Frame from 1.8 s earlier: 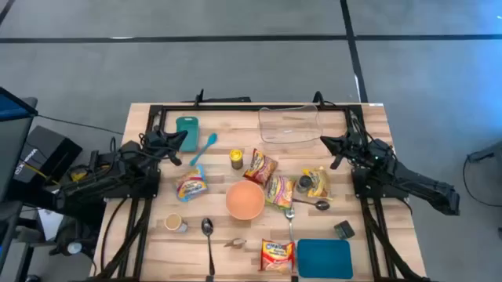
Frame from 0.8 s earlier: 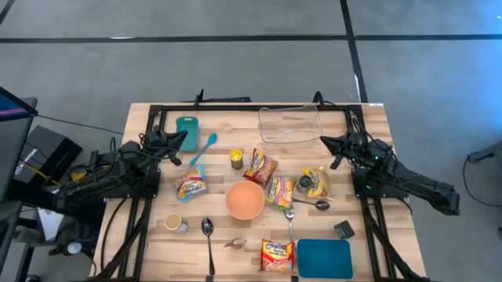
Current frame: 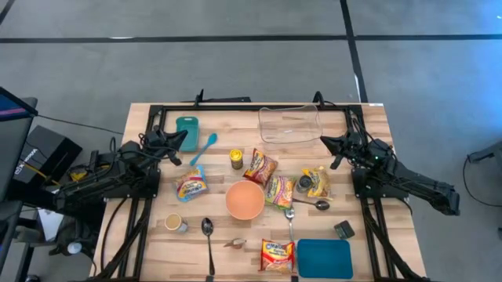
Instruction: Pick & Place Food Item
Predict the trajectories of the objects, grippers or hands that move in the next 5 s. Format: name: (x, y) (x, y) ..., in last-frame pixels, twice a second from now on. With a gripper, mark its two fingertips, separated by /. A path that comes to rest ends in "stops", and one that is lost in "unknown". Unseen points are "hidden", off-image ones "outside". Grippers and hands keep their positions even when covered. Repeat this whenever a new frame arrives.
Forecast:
robot's left gripper: (188, 132)/(188, 132) (168, 120)/(168, 120) (155, 117)/(155, 117) (150, 117)/(150, 117) (179, 110)/(178, 110) (220, 129)/(220, 129) (225, 152)/(225, 152) stops
robot's right gripper: (320, 137)/(320, 137) (320, 137)/(320, 137) (336, 123)/(336, 123) (352, 113)/(352, 113) (346, 112)/(346, 112) (338, 132)/(338, 132) (338, 156)/(338, 156) (333, 174)/(333, 174) (329, 189)/(329, 189) (319, 197)/(319, 197) (314, 195)/(314, 195)

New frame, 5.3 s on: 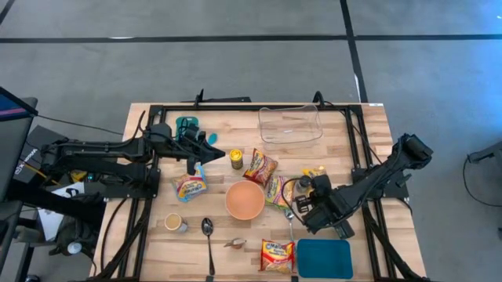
robot's right gripper: (313, 194)/(314, 194) (309, 194)/(318, 193) (308, 192)/(316, 190) (306, 193)/(312, 192) (306, 192)/(312, 191) (308, 191)/(312, 190) (310, 191)/(311, 191) (316, 195)/(316, 195) (320, 200)/(321, 200) (319, 203)/(325, 201) (315, 201)/(323, 199)

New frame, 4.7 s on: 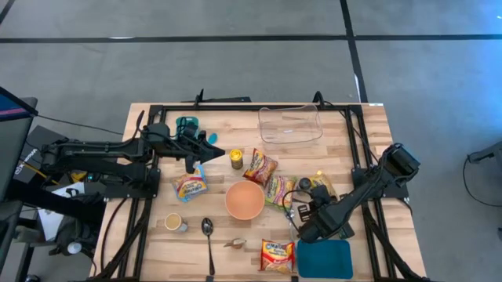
yellow ramen packet: (321, 186) (321, 186) (321, 186) (321, 186) (321, 186) (321, 186) (316, 189) (311, 194) (308, 196) (307, 197) (304, 196)
spice jar with black lid: (304, 186) (304, 186) (304, 186) (304, 186) (304, 186) (304, 186) (303, 187) (298, 191) (299, 197) (300, 203) (300, 203)

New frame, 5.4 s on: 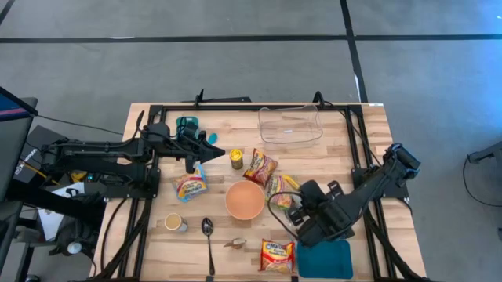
yellow ramen packet: (294, 190) (282, 171) (284, 147) (295, 118) (307, 94) (307, 95) (304, 103) (302, 111) (305, 121) (308, 122) (310, 123)
robot's right gripper: (304, 193)/(304, 193) (291, 174)/(291, 174) (286, 146)/(286, 146) (298, 117)/(298, 117) (317, 94)/(317, 94) (311, 92)/(311, 92) (306, 98)/(306, 98) (303, 108)/(303, 108) (305, 116)/(305, 116) (309, 124)/(309, 124) (319, 128)/(319, 128)

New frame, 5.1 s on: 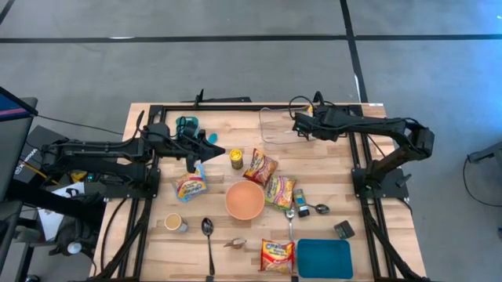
yellow ramen packet: (311, 124) (314, 126) (316, 128) (317, 129) (315, 130) (306, 133) (300, 134) stops
robot's left gripper: (225, 151)/(225, 151) (225, 151)/(225, 151) (225, 151)/(225, 151) (225, 151)/(225, 151) (225, 151)/(225, 151) (226, 149)/(226, 149) (226, 149)/(226, 149) (225, 147)/(225, 147) (225, 146)/(225, 146) (224, 151)/(224, 151) (216, 171)/(216, 171)
robot's right gripper: (321, 128)/(321, 128) (322, 130)/(322, 130) (327, 132)/(328, 132) (327, 133)/(331, 133) (327, 132)/(331, 132) (323, 127)/(327, 126) (318, 125)/(323, 125) (301, 121)/(305, 119) (294, 142)/(297, 139) (293, 151)/(296, 148) (294, 150)/(296, 147)

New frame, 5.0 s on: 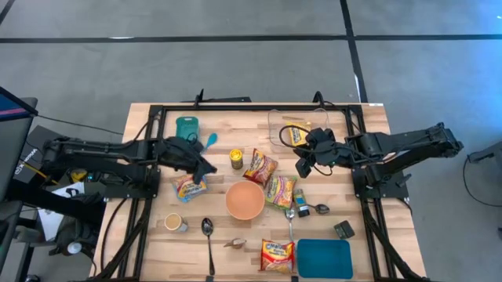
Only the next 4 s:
blue ramen packet: (191, 183) (191, 183) (191, 183) (191, 183) (191, 183) (193, 183) (198, 183) (203, 183) (203, 183)
robot's left gripper: (216, 171)/(216, 171) (197, 179)/(197, 179) (179, 179)/(179, 179) (177, 179)/(179, 180) (180, 176)/(185, 182) (178, 182)/(182, 187) (190, 182)/(192, 185) (187, 186)/(188, 187) (178, 183)/(182, 186)

